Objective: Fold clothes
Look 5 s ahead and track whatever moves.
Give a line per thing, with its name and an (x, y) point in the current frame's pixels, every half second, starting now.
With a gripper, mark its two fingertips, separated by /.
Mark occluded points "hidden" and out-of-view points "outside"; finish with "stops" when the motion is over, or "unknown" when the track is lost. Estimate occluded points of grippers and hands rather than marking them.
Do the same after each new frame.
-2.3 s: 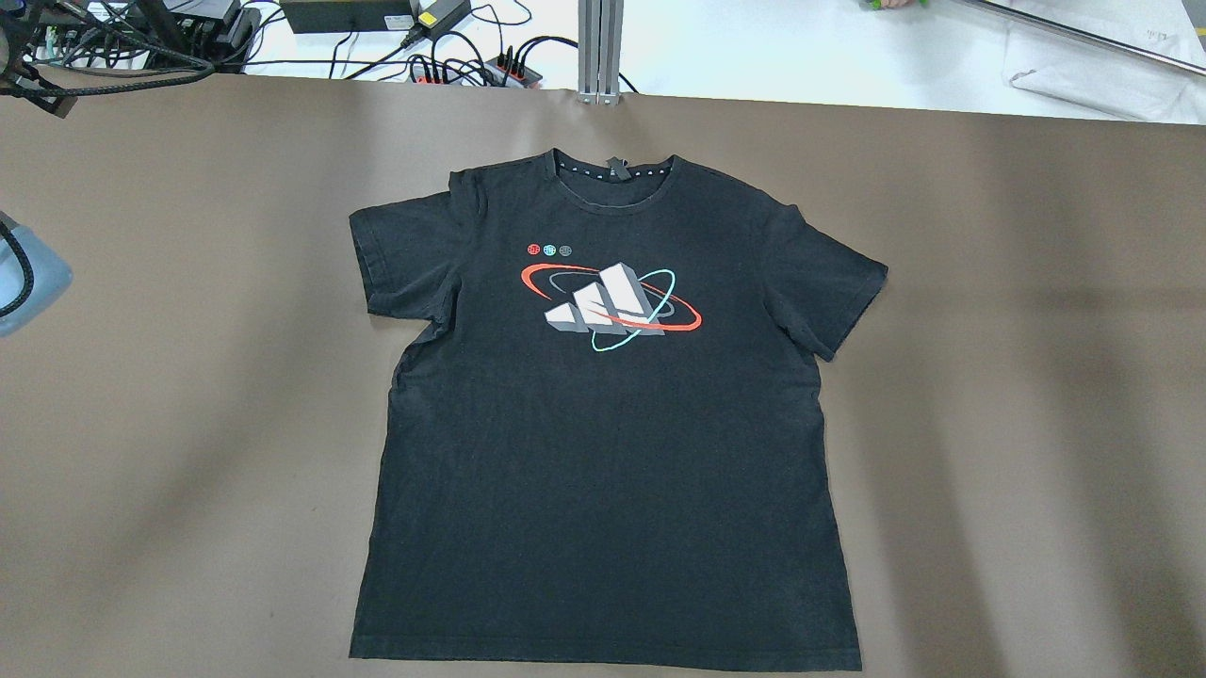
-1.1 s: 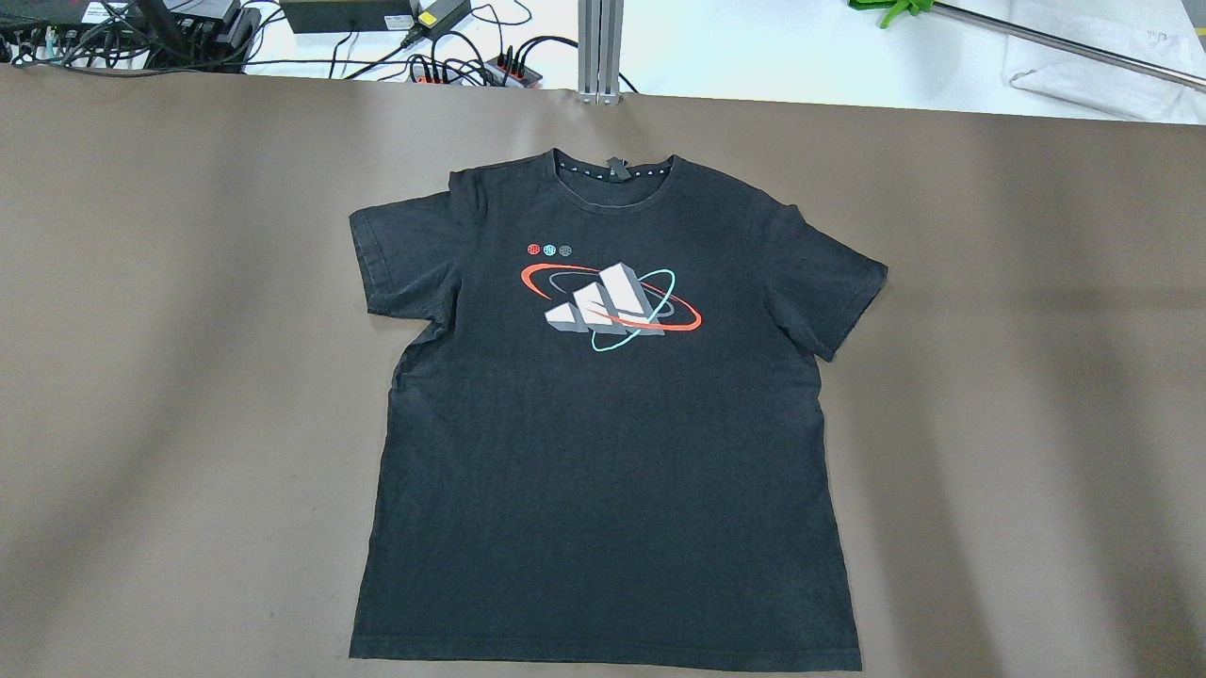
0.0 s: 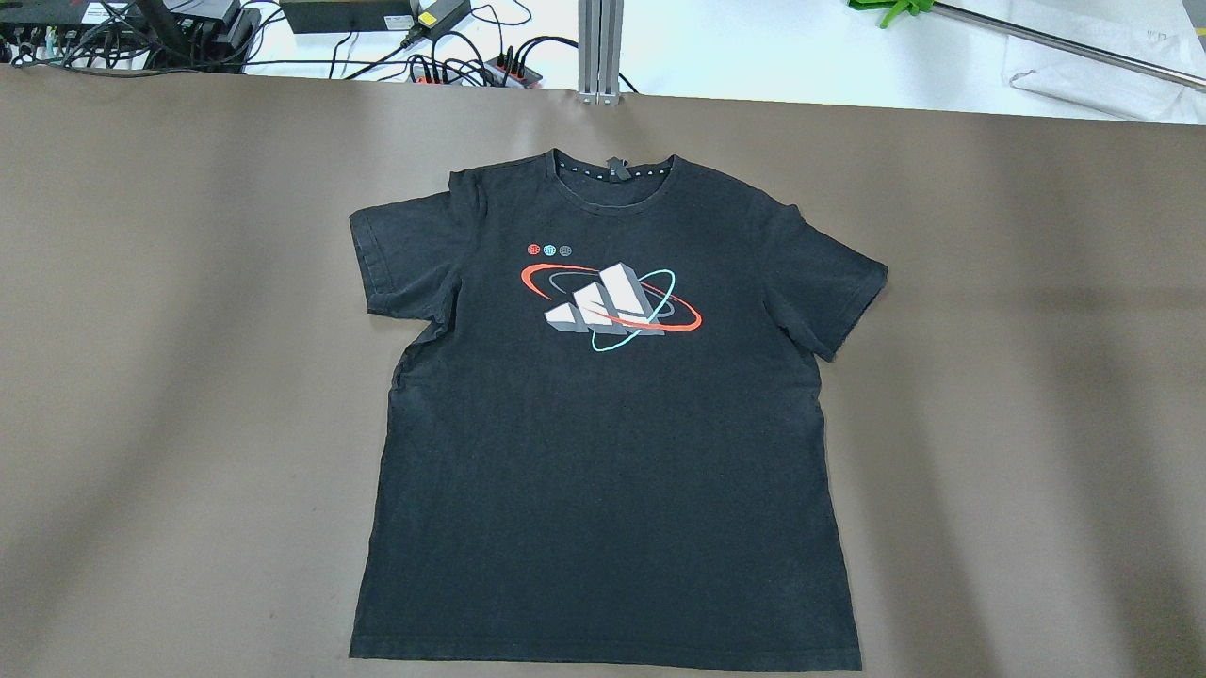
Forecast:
robot's left gripper: outside outside outside/(83, 125) (173, 121)/(241, 151) (271, 145)/(323, 157) (293, 135)/(345, 145) (296, 133)/(348, 142) (296, 132)/(348, 141) (298, 132)/(350, 141) (302, 128)/(354, 138) (305, 125)/(357, 134)
robot's right gripper: outside outside (1202, 253)/outside (1067, 221)/(1134, 203) (976, 221)/(1035, 215) (913, 242)/(966, 240) (874, 258)/(927, 259) (864, 269)/(916, 270) (858, 271)/(906, 272) (856, 279)/(888, 280) (860, 276)/(867, 276)

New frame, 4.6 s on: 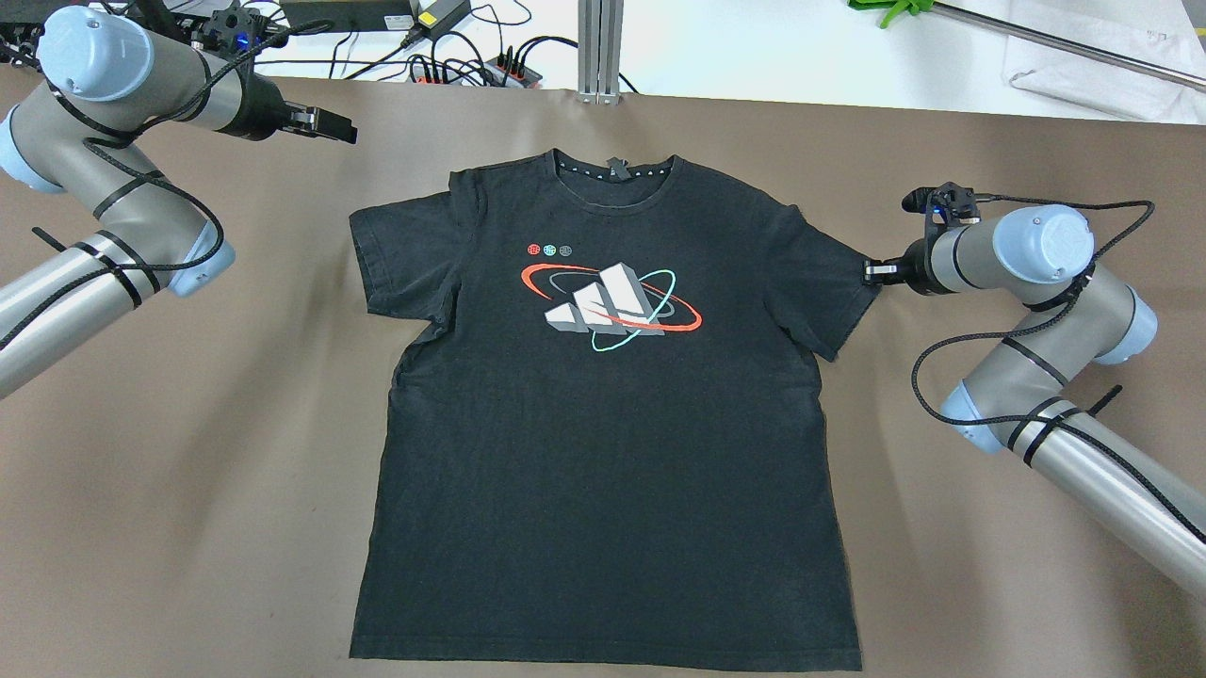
robot's left gripper: (302, 128)/(354, 137) (307, 123)/(359, 132) (311, 119)/(364, 127) (310, 119)/(363, 127) (311, 118)/(363, 127) (314, 115)/(367, 123) (315, 114)/(368, 123) (324, 120)/(377, 128) (325, 161)/(376, 170) (335, 206)/(386, 218) (336, 211)/(386, 228)
robot's right gripper: (861, 281)/(879, 281) (857, 271)/(858, 271) (831, 237)/(832, 237) (767, 210)/(769, 210) (714, 227)/(715, 227) (692, 233)/(693, 233) (681, 230)/(701, 231) (678, 214)/(733, 220) (722, 190)/(776, 199) (740, 197)/(794, 205) (749, 203)/(802, 212)

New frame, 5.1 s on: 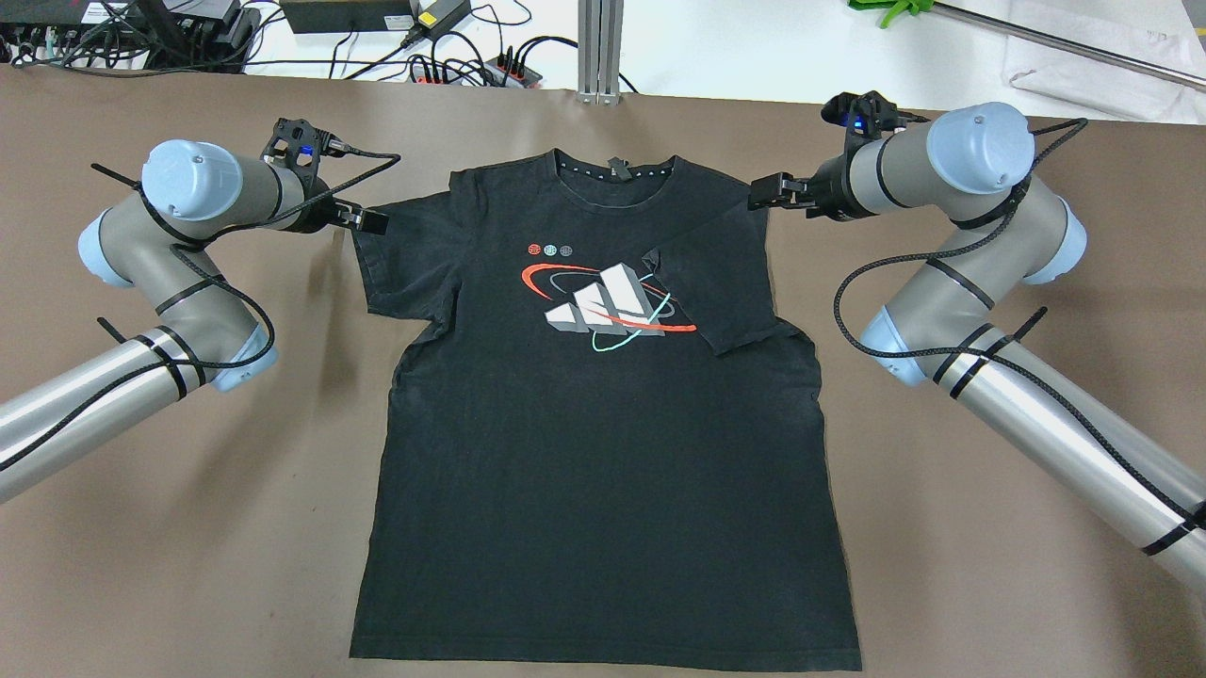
robot's left gripper: (335, 209)/(385, 226) (338, 202)/(388, 219) (342, 207)/(391, 223) (356, 218)/(391, 230) (387, 210)/(388, 211) (428, 189)/(430, 190) (535, 214)/(537, 214) (517, 217)/(542, 218) (489, 188)/(549, 186) (424, 220)/(482, 209) (334, 280)/(392, 264)
robot's right gripper: (750, 205)/(803, 213) (754, 208)/(807, 217) (753, 209)/(806, 217) (751, 212)/(804, 220) (751, 214)/(804, 222) (752, 213)/(805, 221) (754, 206)/(808, 214) (755, 206)/(809, 214) (744, 207)/(798, 215) (773, 247)/(828, 257) (834, 329)/(888, 340)

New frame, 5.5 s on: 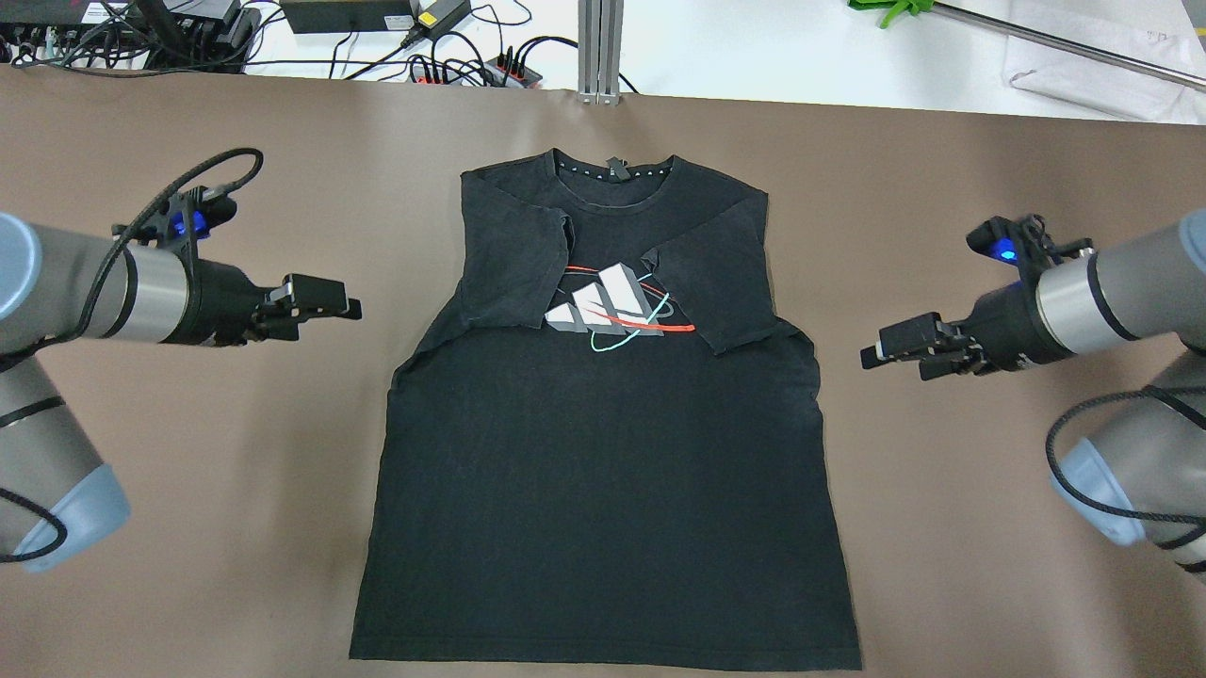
robot's left gripper: (298, 380)/(355, 362) (293, 476)/(350, 463) (282, 483)/(339, 469) (280, 480)/(337, 467) (277, 479)/(335, 465) (277, 479)/(334, 466) (278, 481)/(336, 468) (311, 538)/(369, 531) (321, 590)/(380, 589) (328, 627)/(387, 629) (343, 636)/(401, 639)
robot's right gripper: (875, 439)/(925, 450) (824, 552)/(875, 555) (818, 602)/(870, 601) (823, 621)/(873, 618) (811, 644)/(860, 637) (821, 642)/(838, 640) (826, 637)/(827, 637) (825, 631)/(826, 631) (824, 626)/(825, 626) stops

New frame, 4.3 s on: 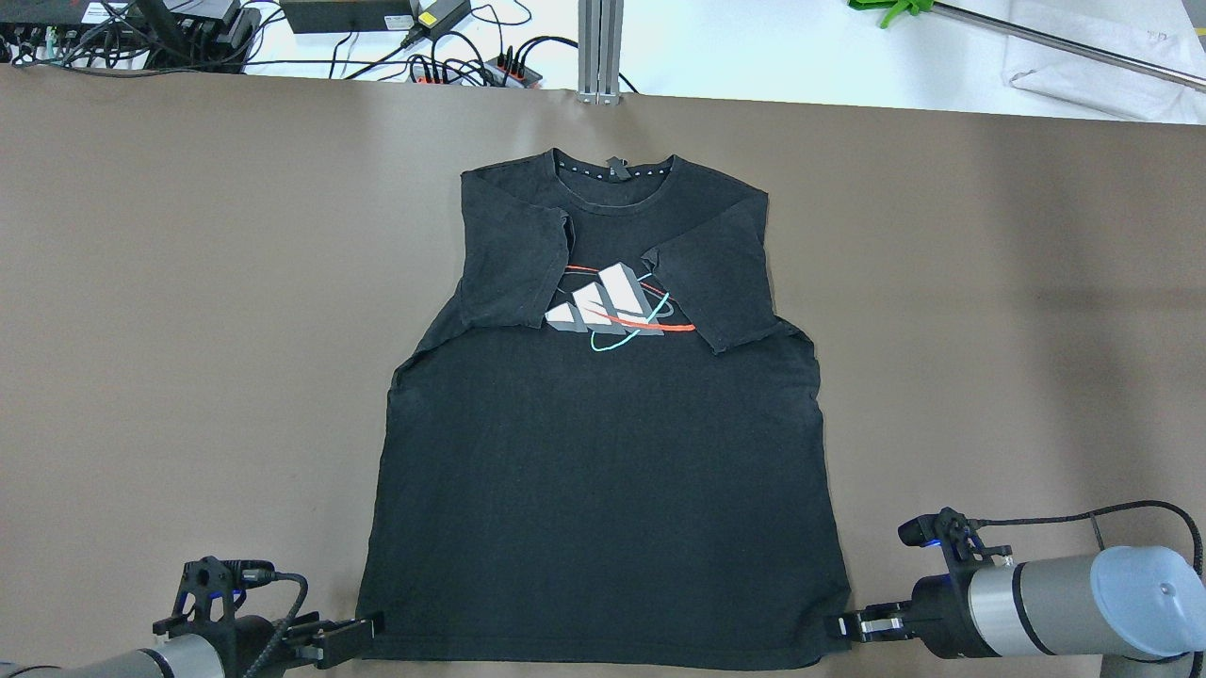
black printed t-shirt: (607, 431) (607, 431) (607, 432) (607, 436) (607, 440) (605, 460) (621, 508) (626, 518) (619, 513) (620, 482) (622, 449)
robot's left gripper: (322, 613)/(381, 613) (336, 633)/(395, 635) (358, 635)/(406, 637) (387, 632)/(392, 632) (397, 630)/(400, 630) (354, 663)/(356, 663) outside outside (379, 536)/(380, 536) (421, 414)/(422, 414) (397, 323)/(398, 322)
robot's right gripper: (824, 623)/(825, 623) (824, 617)/(825, 617) (824, 616)/(825, 616) (823, 617)/(824, 617) (836, 639)/(837, 639) (928, 659)/(929, 659) outside (914, 582)/(915, 582) (874, 431)/(874, 432) (872, 355)/(873, 355) (863, 317)/(864, 318)

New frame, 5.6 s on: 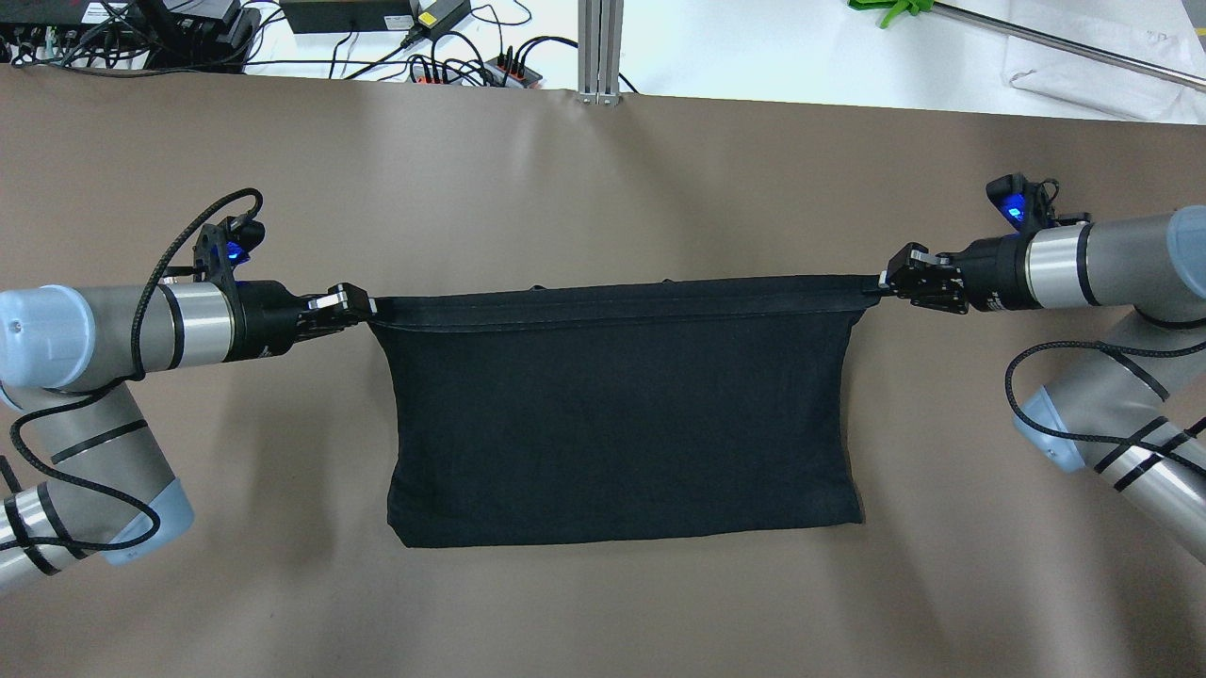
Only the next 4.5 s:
robot's left gripper: (390, 311)/(391, 310) (422, 289)/(424, 288) (431, 275)/(437, 272) (393, 252)/(435, 228) (390, 237)/(437, 209) (391, 231)/(437, 203) (395, 229)/(441, 201) stops
robot's right gripper: (859, 284)/(860, 285) (842, 271)/(843, 272) (830, 262)/(856, 283) (829, 263)/(868, 294) (831, 369)/(872, 396) (850, 448)/(894, 472) (832, 488)/(877, 509) (829, 498)/(867, 514) (836, 505)/(847, 509) (811, 532)/(812, 532)

